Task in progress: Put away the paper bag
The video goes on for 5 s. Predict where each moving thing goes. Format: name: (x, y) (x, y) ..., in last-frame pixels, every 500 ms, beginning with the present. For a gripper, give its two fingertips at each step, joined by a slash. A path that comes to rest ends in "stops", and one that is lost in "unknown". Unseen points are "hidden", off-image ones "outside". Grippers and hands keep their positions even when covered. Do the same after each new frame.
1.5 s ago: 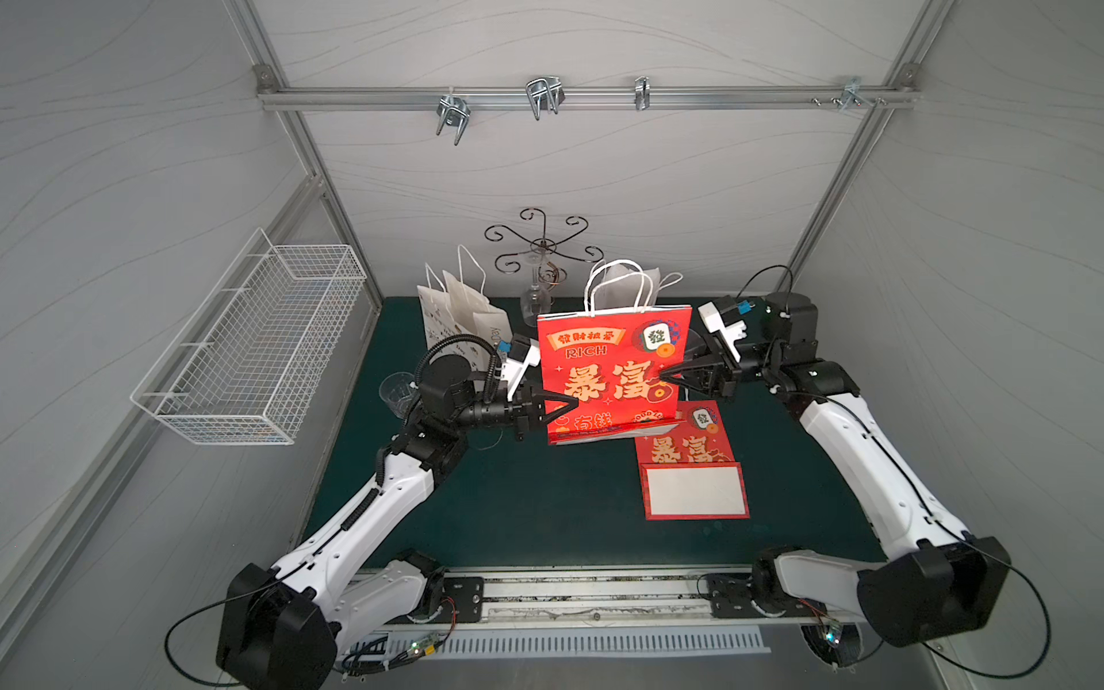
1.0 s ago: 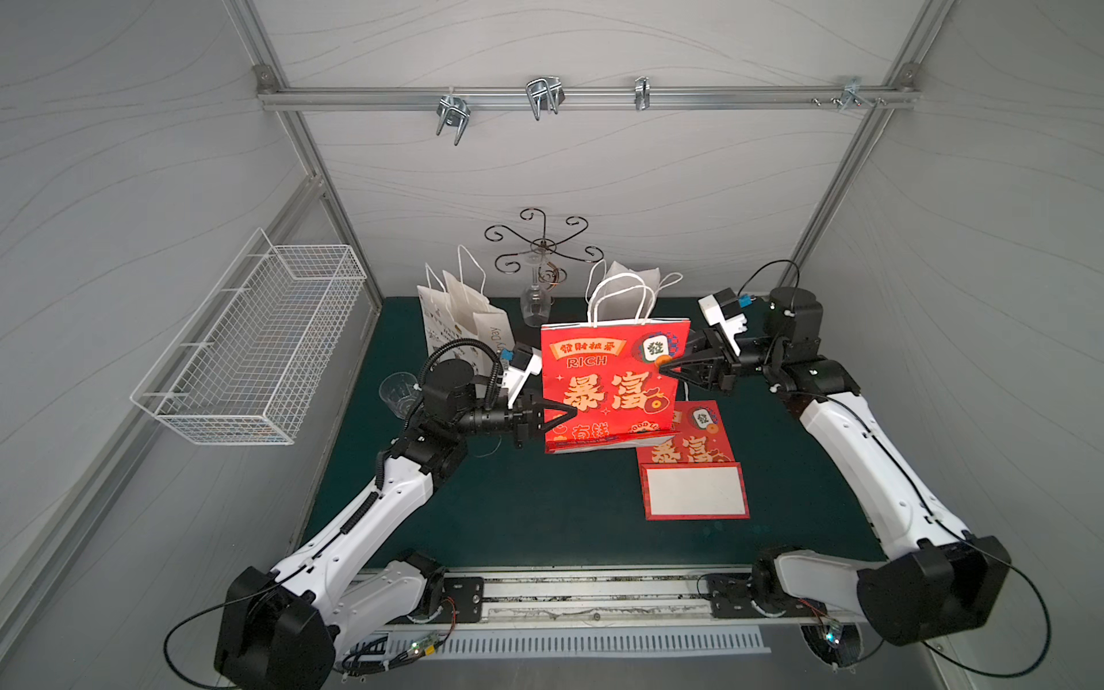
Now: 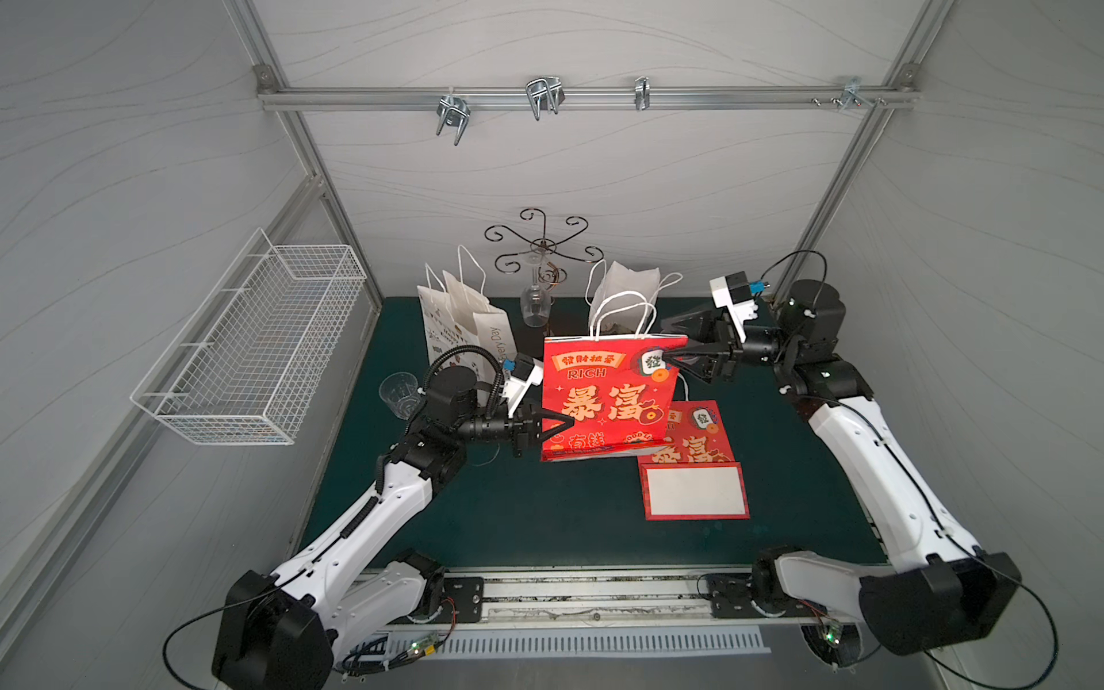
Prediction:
red paper bag with gold characters: (611, 398) (615, 376) (618, 353) (621, 349) (623, 351) (624, 339) (616, 345) (614, 347) (614, 348) (616, 356) (617, 364)
robot's left gripper: (574, 422)/(574, 422) (570, 384)/(570, 384) (583, 378)/(583, 378) (587, 383)/(587, 383) (580, 370)/(585, 381) (529, 351)/(556, 384) (562, 379)/(579, 409) (579, 386)/(579, 386) (580, 387)/(580, 387) (580, 394)/(580, 394) (581, 403)/(581, 403)
robot's right gripper: (664, 353)/(663, 324) (693, 388)/(719, 355) (672, 410)/(679, 369) (664, 391)/(661, 364) (661, 380)/(661, 379) (662, 370)/(662, 370) (657, 376)/(656, 375) (654, 381)/(652, 376) (653, 396)/(652, 396) (653, 381)/(653, 380) (657, 367)/(657, 364)

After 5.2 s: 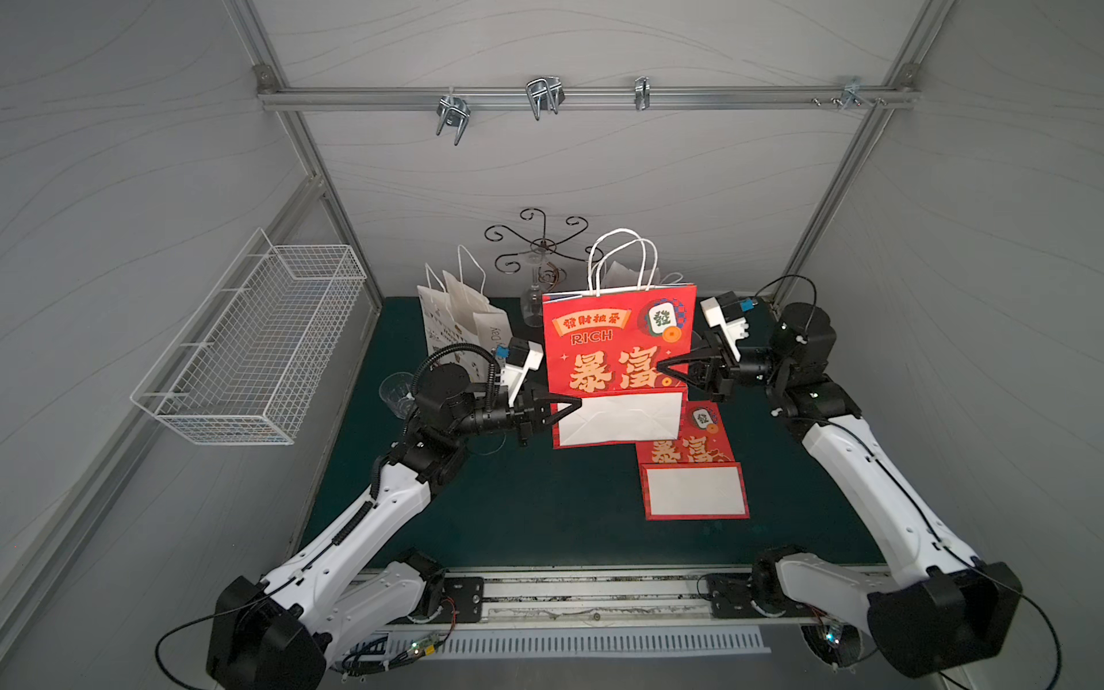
red paper bag with gold characters: (618, 367) (621, 382) (621, 395) (620, 381) (626, 349) (628, 342) (630, 344) (632, 351) (633, 359) (633, 361) (634, 350)
robot's left gripper: (581, 403)/(581, 403) (582, 417)/(582, 417) (581, 428)/(581, 428) (582, 417)/(582, 417) (585, 385)/(585, 385) (590, 381)/(590, 381) (585, 368)/(585, 368) (584, 348)/(585, 352) (580, 319)/(583, 326) (578, 298)/(581, 304) (568, 310)/(585, 347)
robot's right gripper: (659, 362)/(659, 362) (666, 339)/(666, 339) (672, 325)/(672, 325) (696, 353)/(708, 323) (684, 395)/(692, 369) (667, 373)/(666, 371) (668, 378)/(668, 378) (670, 386)/(670, 385) (671, 392)/(671, 391) (672, 392)/(672, 392) (675, 383)/(675, 382)

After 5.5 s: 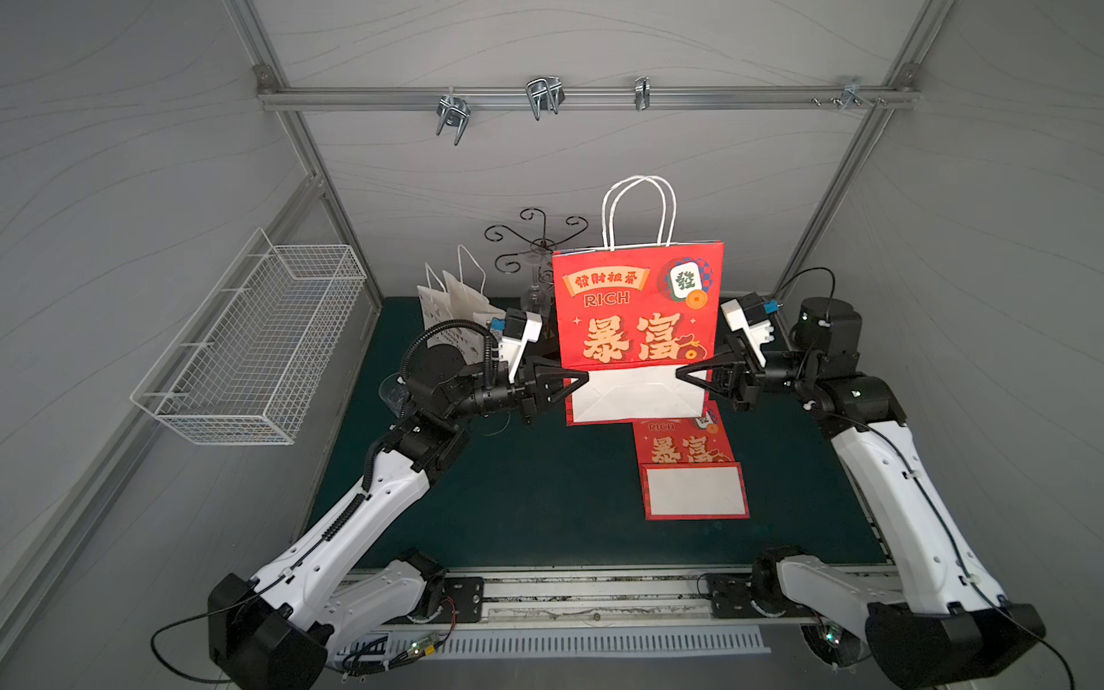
red paper bag with gold characters: (637, 333) (645, 355) (681, 408) (693, 437) (688, 449) stops
robot's left gripper: (587, 373)/(588, 376) (603, 393)/(603, 393) (663, 448)/(663, 448) (678, 451)/(678, 451) (670, 463)/(670, 463) (634, 473)/(656, 469) (633, 464)/(655, 462) (554, 385)/(582, 382) (550, 306)/(590, 301) (572, 311)/(605, 309) (582, 312)/(600, 312)
robot's right gripper: (677, 372)/(677, 371) (690, 381)/(707, 358) (742, 387)/(784, 370) (737, 402)/(778, 387) (734, 407)/(774, 392) (733, 408)/(773, 394) (730, 408)/(769, 395) (704, 389)/(734, 378) (685, 373)/(716, 364) stops

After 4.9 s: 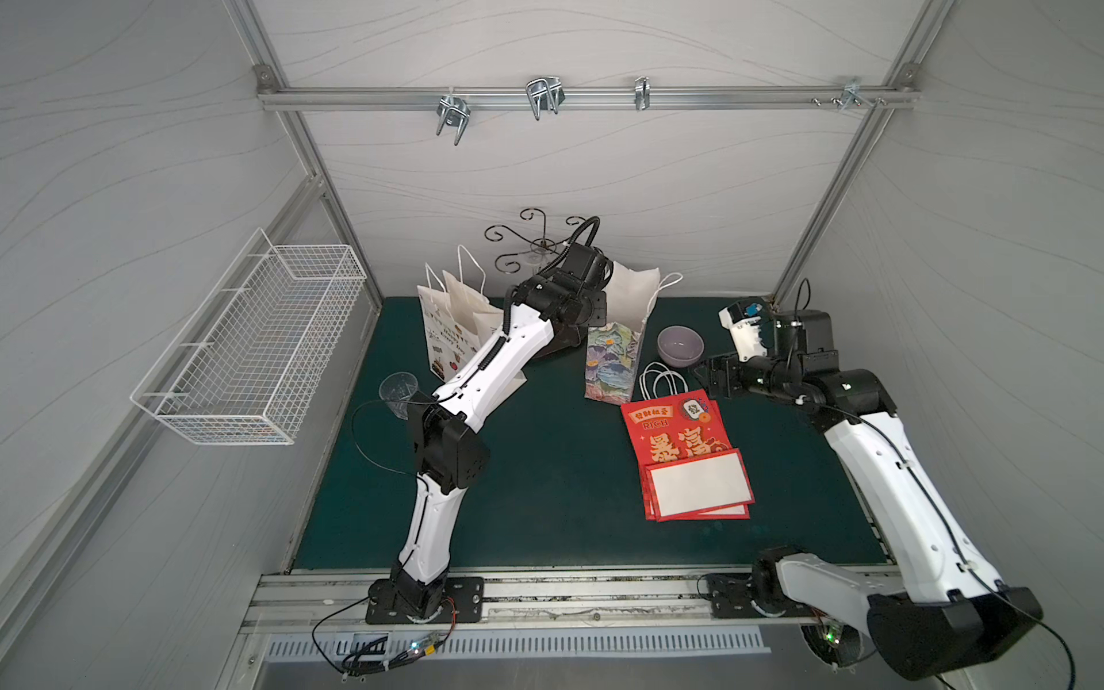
pastel floral paper bag: (619, 333) (616, 333) (608, 317) (602, 361) (592, 440) (591, 443) (590, 445) (588, 445) (589, 444) (593, 441) (584, 438)
robot's left gripper: (580, 311)/(601, 311) (592, 314)/(594, 314) (582, 305)/(582, 305) (567, 342)/(567, 342) (552, 405)/(552, 405) (555, 410)/(556, 414) (528, 368)/(546, 399) (491, 451)/(502, 451) (532, 477)/(536, 477) (547, 460)/(547, 460) (513, 417)/(520, 420)
robot's right gripper: (691, 369)/(723, 361) (690, 364)/(723, 356) (695, 367)/(728, 359) (692, 403)/(719, 377) (673, 453)/(685, 412) (652, 480)/(651, 436) (647, 476)/(646, 433) (646, 481)/(647, 441) (647, 487)/(648, 448) (643, 486)/(645, 448) (627, 468)/(632, 434)

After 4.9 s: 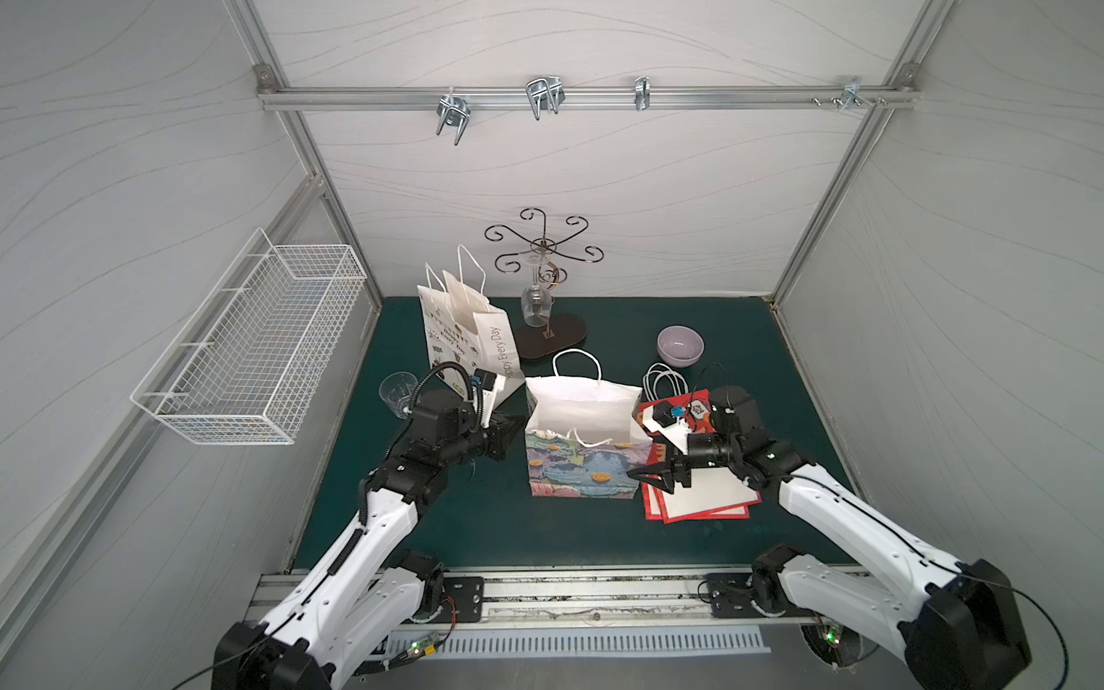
pastel floral paper bag: (585, 438) (580, 436) (576, 432) (571, 436) (568, 441) stops
robot's left gripper: (524, 419)/(526, 420) (508, 438)/(523, 461) (525, 426)/(534, 443) (527, 428)/(535, 441) (529, 437)/(533, 442) (528, 433)/(529, 434) stops
robot's right gripper: (629, 472)/(633, 438) (625, 461)/(630, 427) (616, 447)/(621, 413) (620, 476)/(625, 448) (602, 466)/(608, 436) (610, 483)/(623, 460) (592, 477)/(599, 451) (600, 455)/(607, 423) (629, 464)/(644, 438) (614, 417)/(626, 378) (604, 423)/(597, 380)

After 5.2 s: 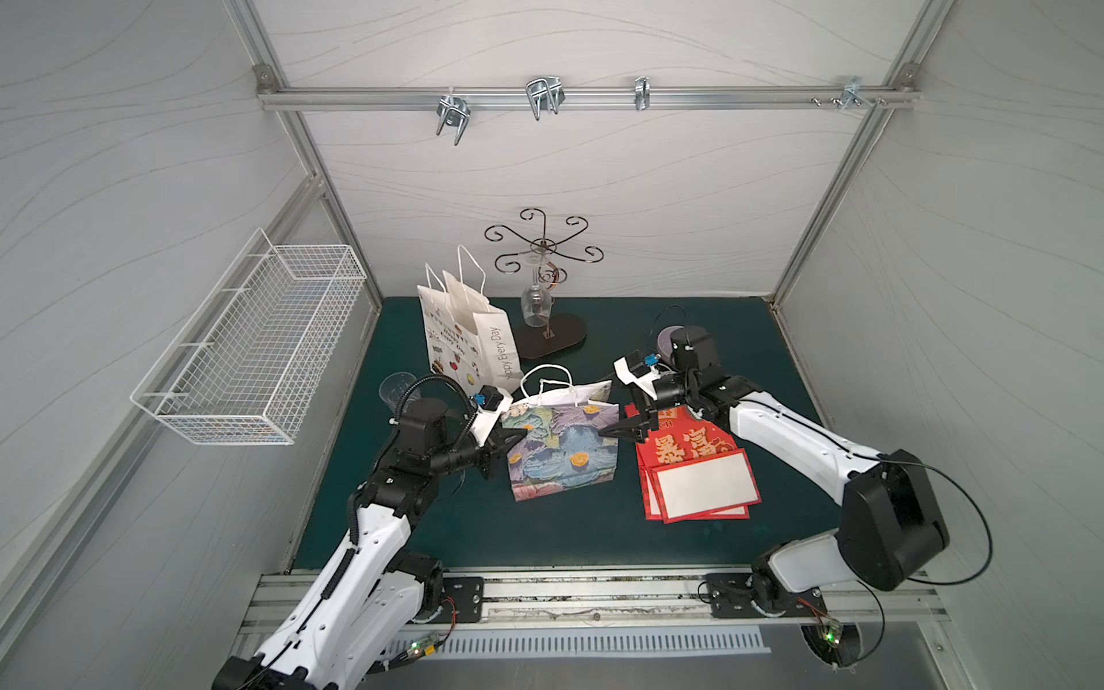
pastel floral paper bag: (562, 443) (561, 444) (559, 445) (580, 436) (589, 433) (593, 423) (594, 409) stops
robot's left gripper: (527, 432)/(527, 433) (523, 429)/(525, 431) (500, 413)/(521, 429) (510, 371)/(537, 404) (547, 390)/(547, 390) (549, 378)/(549, 378) (543, 362)/(551, 384) (545, 377)/(547, 380) (548, 392)/(549, 395) (545, 398)/(553, 416) (546, 407)/(552, 422)
robot's right gripper: (598, 432)/(589, 389) (587, 413)/(584, 397) (587, 403)/(587, 403) (616, 387)/(616, 387) (626, 384)/(625, 384) (636, 382)/(634, 376) (636, 370)/(636, 369) (634, 356)/(634, 356) stops

